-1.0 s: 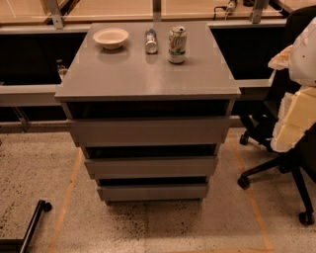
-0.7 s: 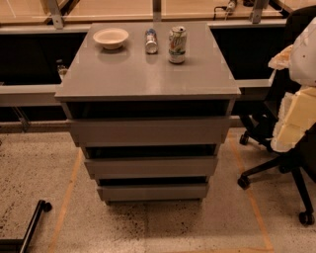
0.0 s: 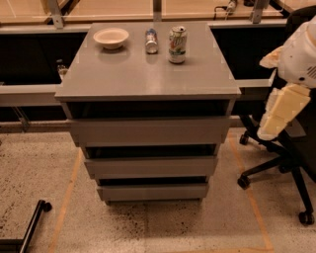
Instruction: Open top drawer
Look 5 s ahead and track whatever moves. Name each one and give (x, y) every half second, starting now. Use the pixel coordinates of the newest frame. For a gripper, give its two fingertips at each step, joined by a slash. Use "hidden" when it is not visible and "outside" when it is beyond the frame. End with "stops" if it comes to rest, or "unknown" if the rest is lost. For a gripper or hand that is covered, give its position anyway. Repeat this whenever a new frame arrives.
white robot gripper with yellow fingers: (261, 63)/(264, 136) (258, 66)/(258, 138) (238, 73)/(233, 138) (220, 79)/(212, 137) (220, 82)/(211, 139) (212, 90)/(203, 144) (205, 98)/(195, 149) (197, 105)/(188, 151) (190, 107)/(182, 150) (188, 114)/(182, 147) (186, 121)/(182, 144)

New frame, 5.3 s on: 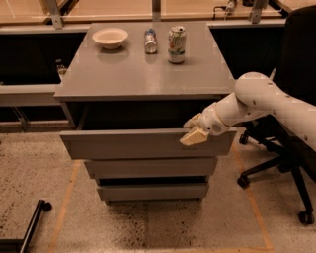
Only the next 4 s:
grey top drawer: (149, 132) (149, 136) (149, 140) (149, 141) (149, 140) (149, 141) (149, 148) (149, 152) (149, 153)
white robot gripper with yellow fingers: (184, 126)/(182, 142) (186, 133)/(186, 144) (188, 139)/(188, 147) (188, 143)/(187, 159) (193, 137)/(191, 177) (193, 139)/(190, 181) (192, 156)/(191, 180) (191, 164)/(192, 180) (190, 167)/(193, 179)

